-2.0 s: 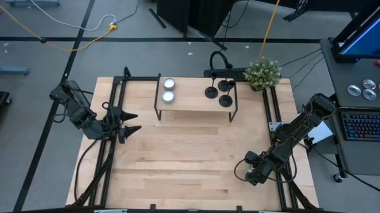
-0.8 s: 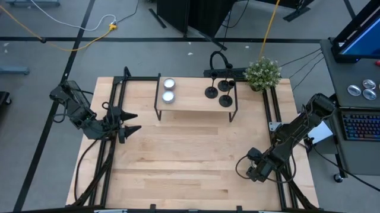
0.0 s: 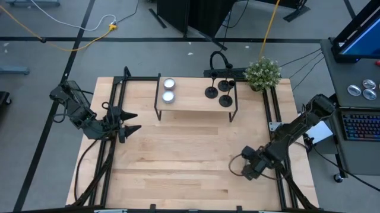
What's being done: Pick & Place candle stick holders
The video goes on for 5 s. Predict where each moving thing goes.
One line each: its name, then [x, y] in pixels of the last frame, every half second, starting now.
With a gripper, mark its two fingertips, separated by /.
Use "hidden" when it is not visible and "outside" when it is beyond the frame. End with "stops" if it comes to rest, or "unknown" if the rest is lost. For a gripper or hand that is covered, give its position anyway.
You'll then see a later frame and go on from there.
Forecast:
silver tin candle: [249, 164] [226, 151] [201, 123] [187, 104] [186, 98] [186, 96] hidden [186, 96] stops
robot's left gripper: [138, 116]/[142, 126] [138, 116]/[142, 126] [140, 116]/[143, 127] [148, 119]/[151, 132] [151, 116]/[155, 128] [152, 117]/[155, 129] [152, 118]/[155, 130] [152, 119]/[155, 131] [154, 117]/[156, 128] [165, 112]/[169, 123] [185, 95]/[194, 107]
robot's right gripper: [247, 172]/[254, 164] [223, 159]/[228, 150] [198, 128]/[203, 118] [181, 109]/[187, 99] [183, 104]/[189, 94] [183, 103]/[189, 93] [183, 101]/[188, 90] [188, 105]/[192, 95] [193, 111]/[193, 111] [212, 115]/[212, 115] [223, 117]/[223, 117]

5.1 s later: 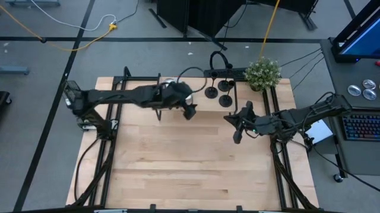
robot's left gripper: [188, 94]/[196, 105] [186, 89]/[195, 99] [186, 90]/[196, 100] [179, 89]/[190, 97] [181, 83]/[193, 91] [186, 84]/[195, 97] [160, 94]/[168, 106] [139, 105]/[146, 115] [138, 111]/[144, 120] [141, 119]/[146, 128] [138, 119]/[141, 130]
robot's right gripper: [224, 117]/[224, 117] [224, 117]/[224, 117] [224, 117]/[224, 117] [224, 117]/[224, 117] [224, 117]/[224, 117] [226, 117]/[226, 117] [236, 115]/[236, 115] [243, 123]/[243, 122] [244, 139]/[244, 139] [248, 139]/[248, 138] [254, 149]/[254, 148]

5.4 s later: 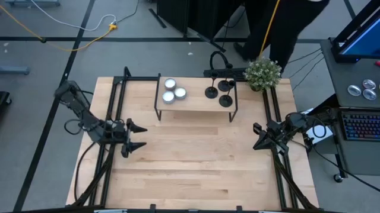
robot's left gripper: [147, 131]/[145, 144] [145, 120]/[144, 132] [144, 124]/[144, 136] stops
robot's right gripper: [255, 148]/[255, 148] [255, 149]/[255, 148] [252, 154]/[251, 154] [256, 162]/[255, 162] [246, 155]/[246, 154] [238, 137]/[238, 136] stops

